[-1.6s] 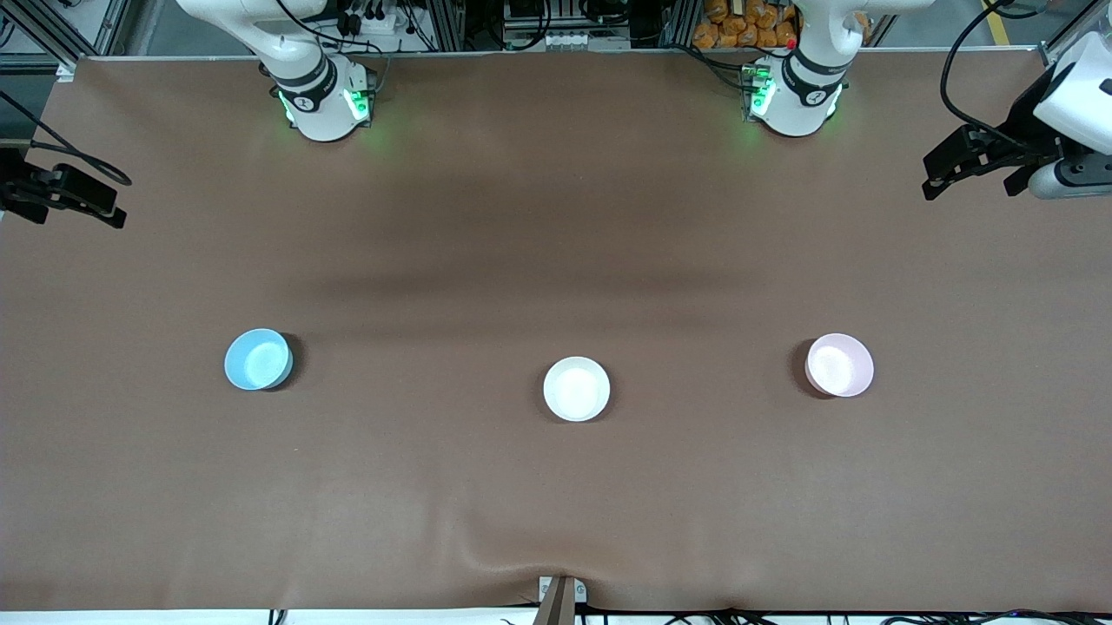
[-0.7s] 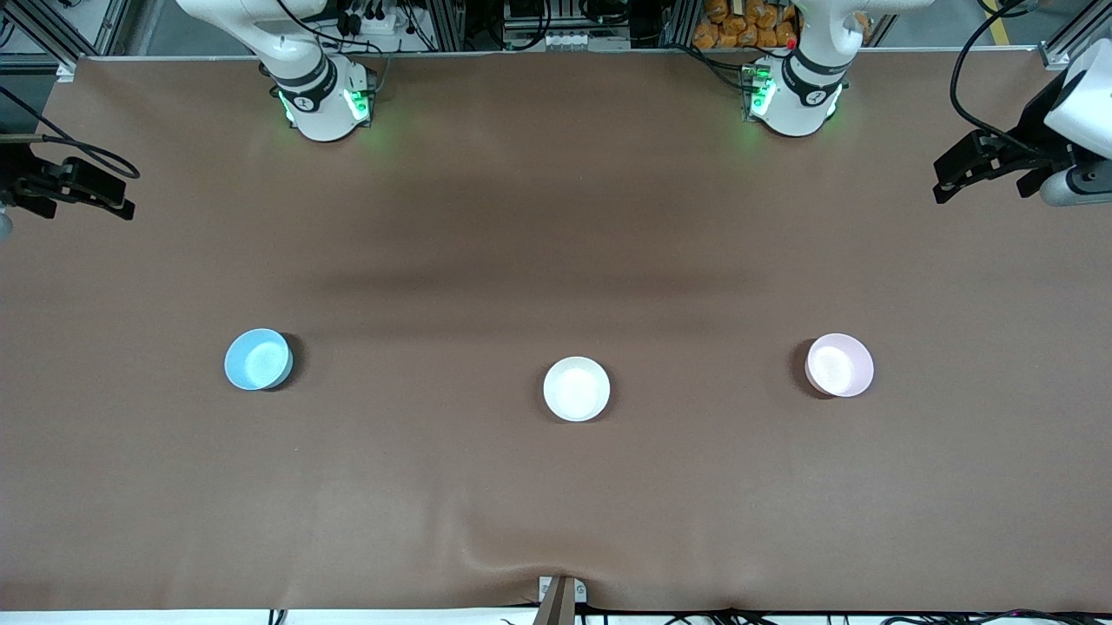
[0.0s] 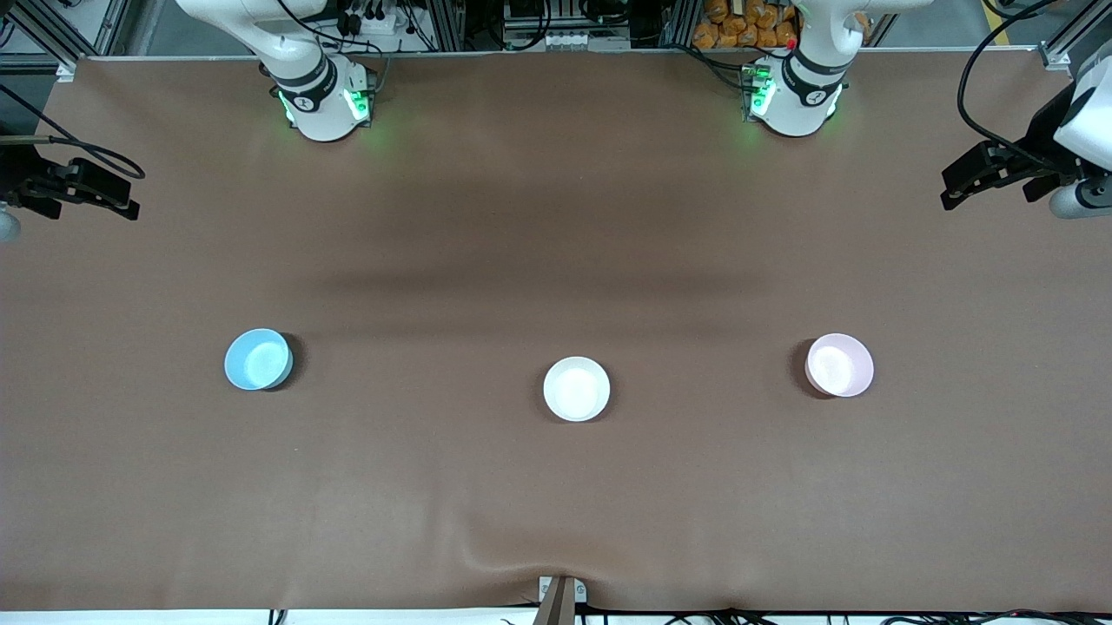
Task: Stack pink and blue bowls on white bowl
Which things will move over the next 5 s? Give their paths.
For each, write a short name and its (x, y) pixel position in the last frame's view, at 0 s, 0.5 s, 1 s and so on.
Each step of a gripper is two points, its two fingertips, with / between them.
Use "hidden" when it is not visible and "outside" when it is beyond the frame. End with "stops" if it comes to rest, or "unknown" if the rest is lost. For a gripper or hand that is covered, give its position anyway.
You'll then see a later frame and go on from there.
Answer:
pink bowl: (839, 365) (839, 365) (839, 365) (839, 365) (839, 365) (839, 365) (838, 363) (834, 362) (816, 366) (753, 367) (657, 369)
robot's left gripper: (946, 205)/(1021, 196) (931, 260)/(996, 250) (887, 322)/(939, 311) (856, 356)/(897, 348) (847, 359)/(877, 353) (850, 359)/(876, 353) (849, 358)/(870, 353) (858, 360)/(860, 359) (844, 365)/(845, 365) (786, 363)/(787, 363) (686, 366)/(687, 366)
robot's right gripper: (63, 212)/(135, 213) (62, 213)/(134, 213) (61, 214)/(132, 215) (66, 219)/(136, 220) (78, 235)/(146, 236) (85, 257)/(151, 259) (105, 297)/(165, 302) (144, 341)/(196, 348) (181, 351)/(228, 359) (202, 349)/(247, 356) (212, 345)/(251, 351)

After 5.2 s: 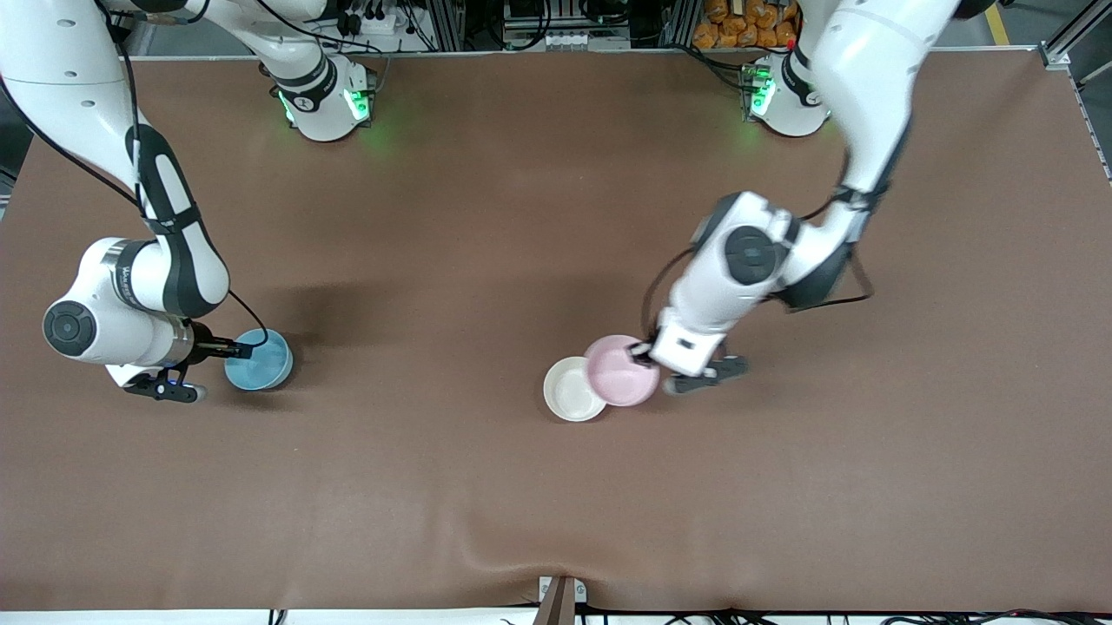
pink bowl: (622, 370) (582, 367) (577, 374) (575, 380) stops
blue bowl: (259, 359) (264, 356) (244, 349) (229, 339) (232, 328) (286, 329) (379, 328) (456, 351) (520, 366) (559, 377) (560, 378)
robot's left gripper: (644, 363)/(646, 362) (604, 357)/(605, 357) (600, 365)/(601, 365) (598, 370)/(599, 369) (585, 384)/(612, 374) (673, 381)/(724, 363) (827, 340)/(887, 323) (912, 297)/(975, 275) (940, 291)/(1002, 267) stops
robot's right gripper: (219, 346)/(248, 351) (237, 350)/(238, 350) (220, 353)/(221, 353) (193, 327)/(194, 328) (196, 320)/(197, 320) (262, 316)/(264, 316) (362, 305)/(363, 306) (435, 328)/(436, 329) (508, 334)/(509, 335) (543, 355)/(543, 356) (542, 355)/(542, 356)

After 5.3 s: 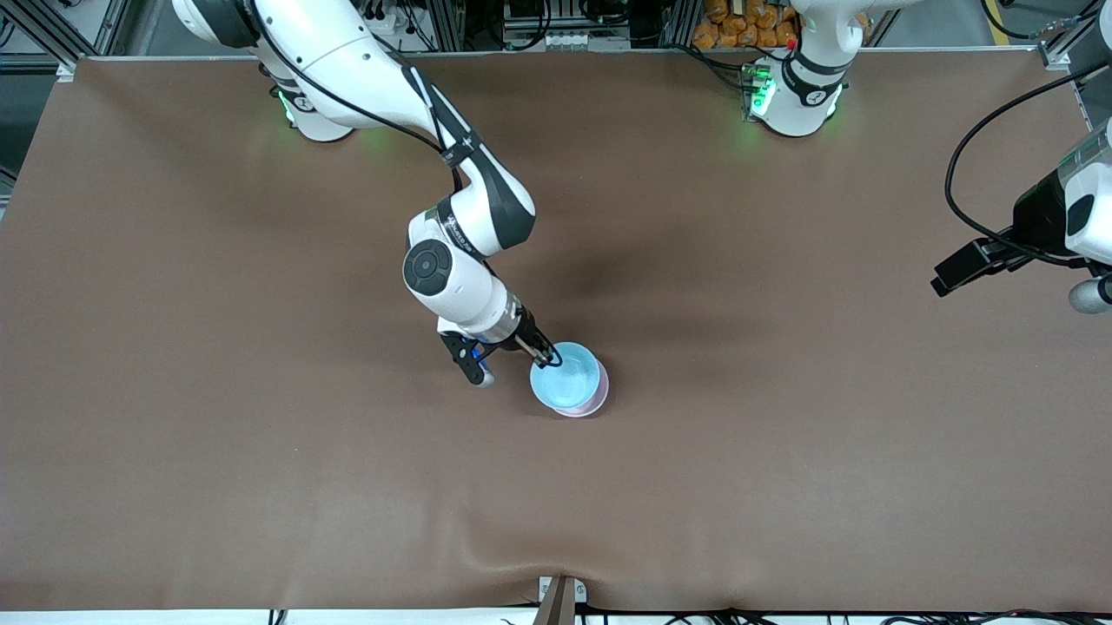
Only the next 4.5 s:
robot's left gripper: (939, 290)/(1002, 266) (944, 291)/(1006, 267) (949, 292)/(1011, 267) (943, 293)/(1006, 270) (866, 304)/(931, 288) (838, 326)/(901, 313) (857, 327)/(921, 312) (916, 276)/(985, 263) (938, 256)/(1006, 240) (938, 251)/(1008, 237)
robot's right gripper: (547, 352)/(548, 353) (551, 356)/(551, 357) (549, 358)/(553, 363) (499, 356)/(527, 384) (359, 350)/(404, 374) (201, 336)/(247, 356) (99, 282)/(154, 295) (55, 235)/(122, 239) (42, 218)/(113, 221) (42, 215)/(113, 217)

